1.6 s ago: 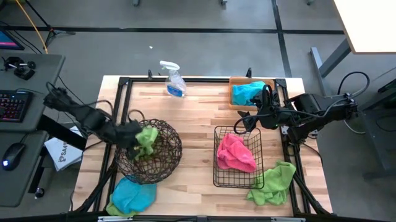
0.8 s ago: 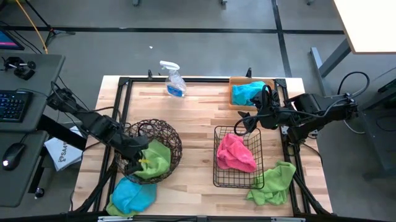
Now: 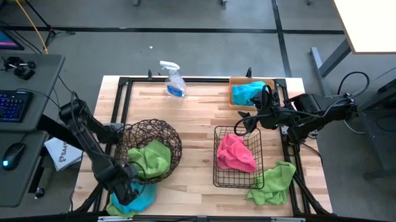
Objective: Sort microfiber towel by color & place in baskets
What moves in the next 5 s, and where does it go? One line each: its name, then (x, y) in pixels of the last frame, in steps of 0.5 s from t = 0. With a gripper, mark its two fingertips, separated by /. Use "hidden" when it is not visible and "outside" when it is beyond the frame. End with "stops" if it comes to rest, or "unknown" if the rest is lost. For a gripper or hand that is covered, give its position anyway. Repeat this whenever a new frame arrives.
blue towel: (134, 194) (134, 195) (134, 197) (146, 178) (176, 128) (186, 115) (190, 111) (203, 106) (234, 95) (256, 81) (256, 81)
robot's left gripper: (115, 186)/(123, 195) (116, 189)/(123, 198) (119, 194)/(121, 197) (123, 188)/(123, 188) (168, 122)/(168, 122) (191, 98)/(191, 98) (195, 96)/(195, 96) (194, 94)/(194, 96) (167, 83)/(170, 88) (164, 87)/(166, 91) (165, 91)/(167, 95)
robot's right gripper: (239, 112)/(250, 101) (239, 112)/(250, 101) (239, 112)/(250, 101) (239, 113)/(250, 101) (226, 115)/(234, 100) (203, 114)/(211, 98) (188, 115)/(196, 99) (194, 108)/(194, 107) (237, 86)/(237, 86) (259, 73)/(259, 73) (258, 67)/(258, 67)

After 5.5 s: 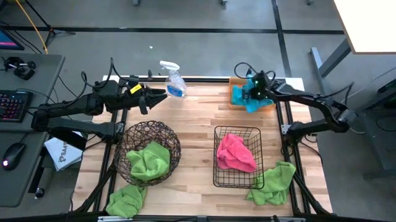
green towel: (148, 161) (148, 161) (148, 161) (148, 161) (148, 161) (148, 161) (148, 161) (149, 158) (151, 153) stops
round woven basket: (148, 154) (148, 154) (148, 154) (148, 154) (148, 154) (148, 154) (148, 154) (149, 150) (150, 145) stops
robot's left gripper: (166, 91)/(167, 95) (166, 91)/(167, 95) (166, 91)/(167, 95) (166, 92)/(167, 96) (167, 95)/(168, 99) (164, 162)/(163, 164) (122, 221)/outside (120, 203)/(128, 208) (123, 194)/(130, 200) (125, 200)/(130, 205) (128, 215)/(128, 215)
robot's right gripper: (251, 93)/(251, 93) (247, 100)/(249, 100) (242, 81)/(250, 82) (239, 86)/(247, 87) (233, 115)/(237, 110) (234, 137)/(238, 129) (233, 126)/(237, 118) stops

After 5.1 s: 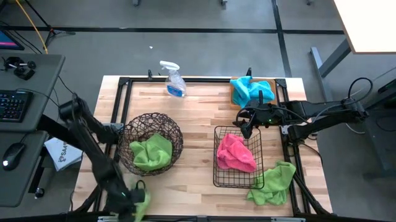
green towel: (135, 206) (146, 163) (151, 145) (150, 150) (152, 141) stops
robot's left gripper: outside (158, 163)/(158, 163) (147, 159)/(147, 159) (142, 126)/(142, 126) (144, 136)/(144, 136) (151, 153)/(151, 153) (151, 151)/(154, 155) (146, 149)/(150, 155) (147, 132)/(151, 138) (148, 137)/(152, 145) (150, 137)/(156, 144)

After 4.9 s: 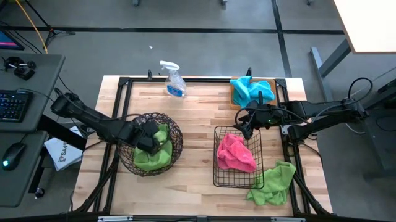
green towel: (272, 185) (272, 185) (272, 185) (272, 185) (272, 185) (272, 185) (272, 185) (272, 184) (272, 184) (272, 184) (269, 203)
robot's left gripper: (150, 131)/(156, 138) (153, 144)/(159, 150) (155, 121)/(160, 125) (163, 122)/(168, 127) (164, 119)/(169, 124) (165, 119)/(170, 124) (165, 119)/(171, 124) (166, 119)/(171, 124) (166, 119)/(171, 124) (166, 119)/(171, 124) (164, 117)/(169, 121)
robot's right gripper: (234, 126)/(239, 120) (234, 126)/(239, 120) (230, 124)/(235, 119) (252, 158)/(255, 152) (275, 187)/(279, 179) (271, 203)/(273, 193) (269, 202)/(271, 192) (269, 202)/(270, 191) (276, 213)/(275, 202) (269, 208)/(268, 197) (277, 215)/(277, 215)

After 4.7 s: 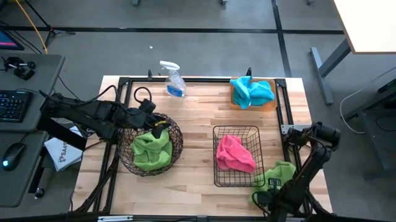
green towel: (273, 185) (266, 215) (230, 155) (199, 121) (174, 128) (159, 133) (159, 137) (158, 139) stops
robot's left gripper: (166, 119)/(171, 124) (164, 114)/(168, 118) (166, 106)/(168, 110) (149, 91)/(145, 97) (132, 79)/(127, 88) (130, 78)/(124, 86) (133, 81)/(128, 90) (156, 114)/(159, 121) (164, 127)/(165, 129) (165, 128)/(165, 128) (158, 118)/(158, 119)
robot's right gripper: (271, 206)/(271, 200) outside/(275, 221) (243, 148)/(243, 148) (194, 119)/(194, 119) (165, 113)/(165, 113) (158, 139)/(158, 135) (164, 148)/(165, 137) (205, 150)/(204, 137) (233, 135)/(239, 125) (238, 130)/(245, 121) (240, 127)/(246, 118)

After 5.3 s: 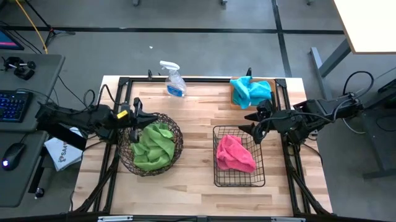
robot's right gripper: (239, 127)/(245, 118) (240, 126)/(246, 117) (241, 127)/(247, 118) (250, 135)/(251, 132) (250, 131)/(250, 131) (255, 123)/(255, 123) (251, 126)/(251, 126) stops

